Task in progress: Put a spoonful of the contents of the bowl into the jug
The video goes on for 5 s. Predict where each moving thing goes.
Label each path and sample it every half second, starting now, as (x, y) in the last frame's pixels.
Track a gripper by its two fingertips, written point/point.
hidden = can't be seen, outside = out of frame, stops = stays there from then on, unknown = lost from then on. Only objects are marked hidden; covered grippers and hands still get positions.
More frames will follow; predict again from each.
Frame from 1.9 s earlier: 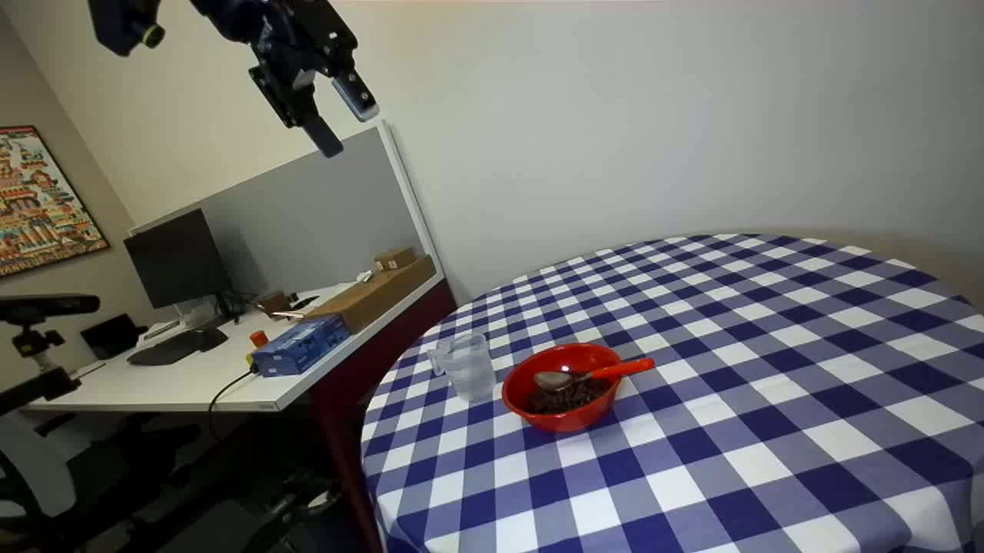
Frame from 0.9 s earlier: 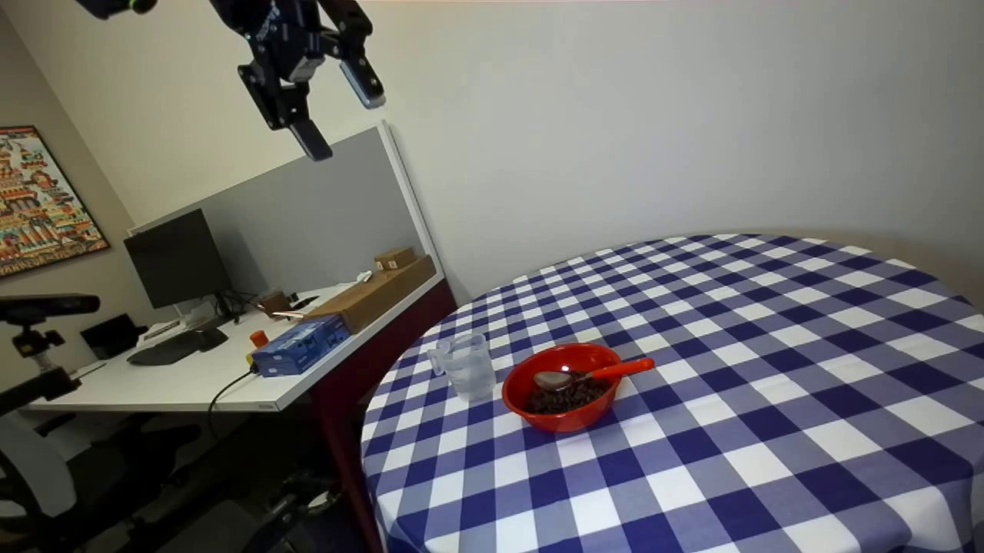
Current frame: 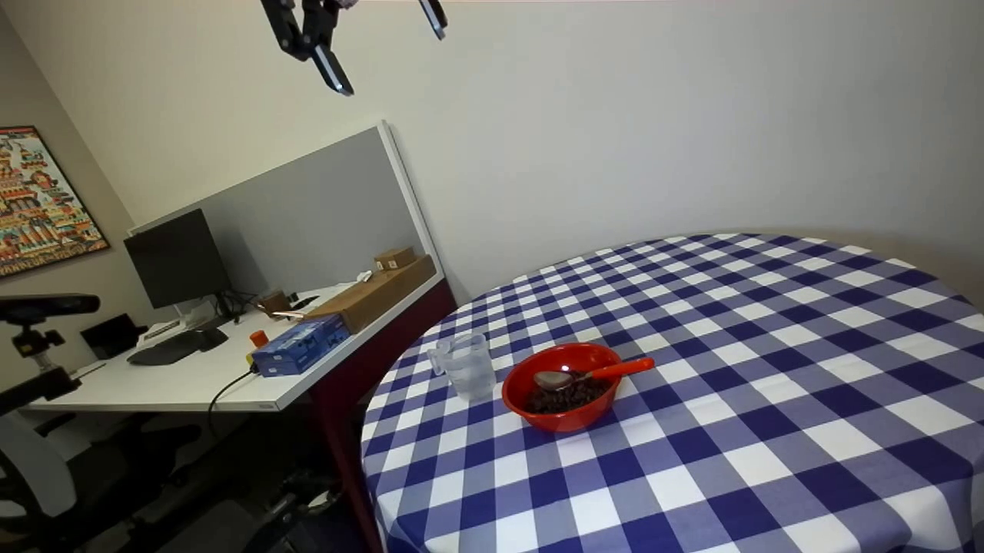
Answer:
gripper: (438, 37)/(351, 92) (452, 25)/(352, 66) (466, 19)/(366, 57) (466, 19)/(366, 56) (510, 21)/(422, 60) (584, 32)/(505, 62) (656, 49)/(587, 69) (658, 106)/(604, 117) (671, 175)/(627, 190) (681, 234)/(646, 254) (681, 262)/(656, 287)

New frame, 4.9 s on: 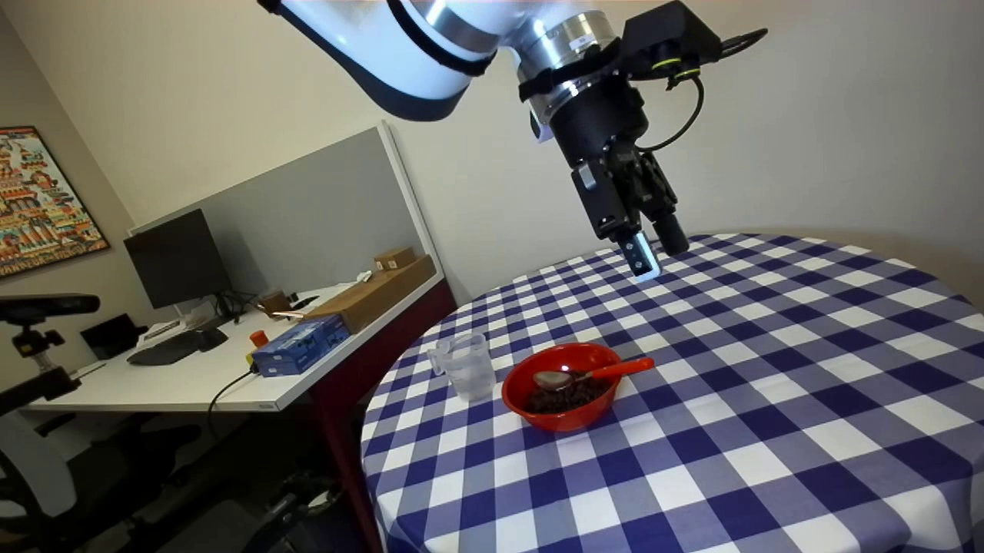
metal spoon with red handle: (593, 373) (593, 373) (593, 373) (593, 373) (593, 373) (593, 373) (593, 373) (592, 375) (575, 389) stops
gripper: (682, 256)/(654, 279) (685, 281)/(666, 310) (684, 318)/(670, 350) (678, 351)/(668, 386) (669, 361)/(663, 397) (662, 354)/(658, 391) (655, 363)/(651, 400) (654, 380)/(653, 401) (653, 387)/(653, 390) (652, 380)/(652, 387) (649, 361)/(650, 386)

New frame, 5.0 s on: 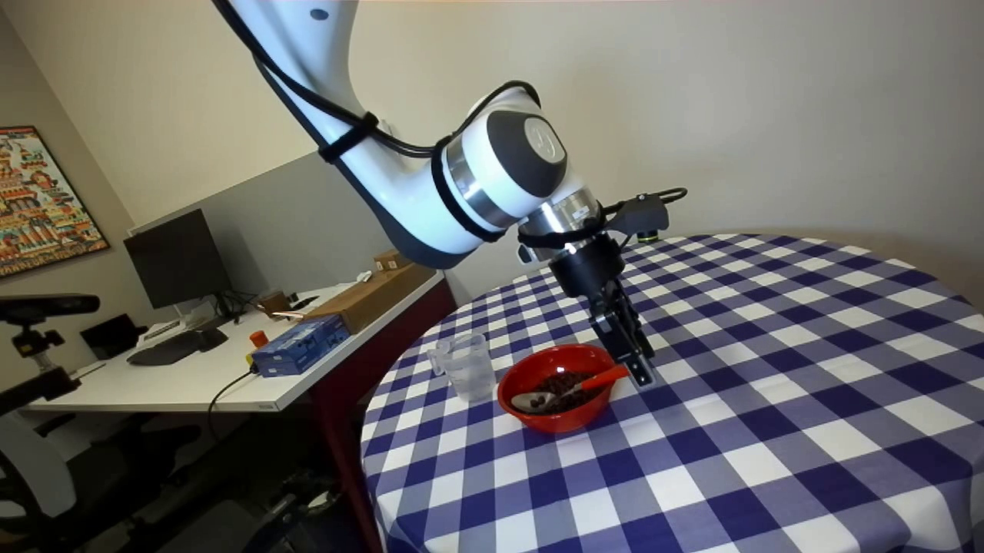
metal spoon with red handle: (577, 386) (576, 386) (575, 386) (577, 381) (581, 372) (587, 359) (606, 335) (618, 336) (621, 345) stops
gripper: (649, 361)/(650, 386) (645, 364)/(646, 383) (644, 369)/(644, 376) (644, 354)/(645, 361) (644, 338)/(646, 343) (646, 317)/(648, 322) (661, 277)/(665, 281) (670, 280)/(675, 285) (665, 302)/(670, 309) (665, 305)/(668, 313) (665, 306)/(664, 315)

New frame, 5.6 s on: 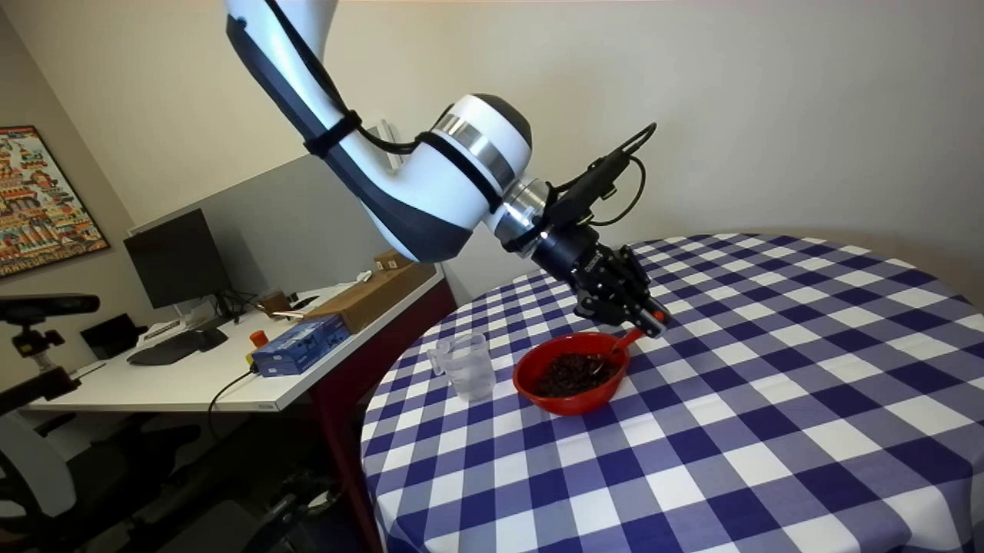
metal spoon with red handle: (612, 350) (609, 365) (598, 368) (597, 359) (597, 347) (599, 340) (605, 338) (607, 337) (598, 339) (585, 338) (568, 332)
gripper: (669, 325)/(664, 335) (666, 352)/(658, 361) (652, 359)/(643, 367) (649, 345)/(640, 353) (651, 334)/(642, 341) (654, 332)/(644, 339) (661, 330)/(651, 337) (667, 331)/(657, 338) (659, 334)/(649, 341) (641, 335)/(632, 342) (621, 329)/(612, 335)

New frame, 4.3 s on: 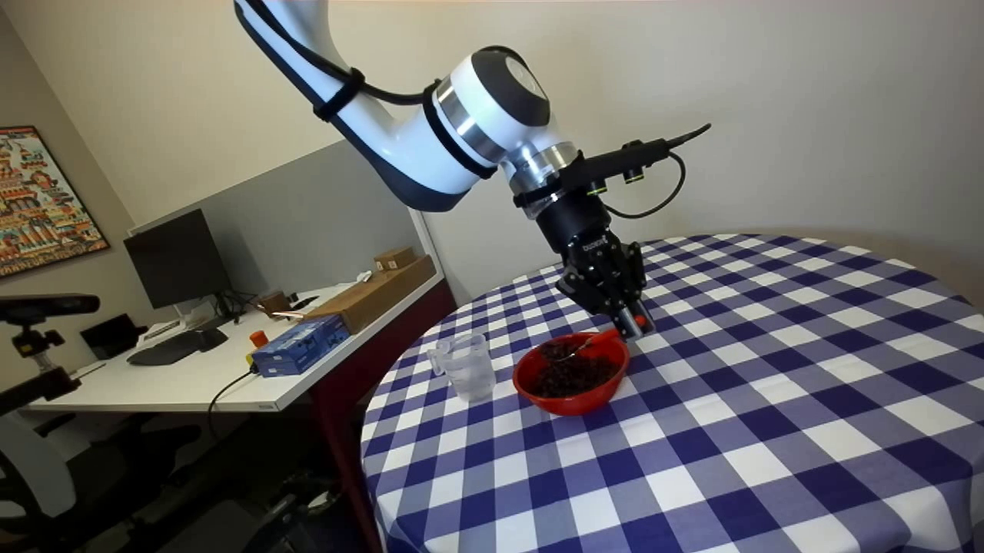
metal spoon with red handle: (590, 339) (573, 334) (557, 329) (540, 324) (523, 320) (508, 320) (499, 326) (490, 332) (486, 333) (486, 331) (493, 328)
gripper: (648, 334)/(639, 341) (627, 333)/(618, 340) (610, 318)/(601, 324) (590, 312)/(582, 319) (573, 306)/(565, 312) (558, 305)/(550, 311) (546, 315)/(538, 321) (538, 318)/(530, 324) (533, 318)/(525, 323) (533, 316)/(525, 321) (540, 311)/(532, 317)

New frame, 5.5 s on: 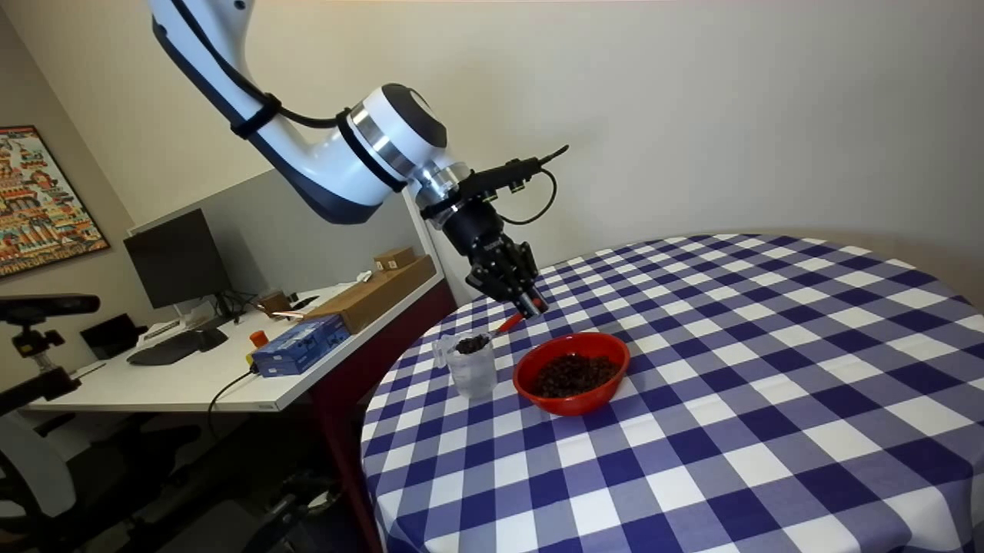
metal spoon with red handle: (497, 330) (492, 333) (489, 339) (485, 346) (478, 352) (471, 354) (469, 353) (469, 351) (469, 348) (470, 344) (470, 338)
clear plastic jug: (469, 366) (467, 367) (468, 367) (466, 368) (456, 371) stops
gripper: (545, 313)/(538, 319) (539, 312)/(532, 318) (535, 315)/(529, 320) (533, 319)/(528, 325) (520, 323)/(516, 329) (512, 321)/(509, 327) (510, 315)/(507, 321) (508, 312)/(505, 317) (506, 308)/(503, 313) (505, 301)/(503, 306) (506, 293)/(505, 297)

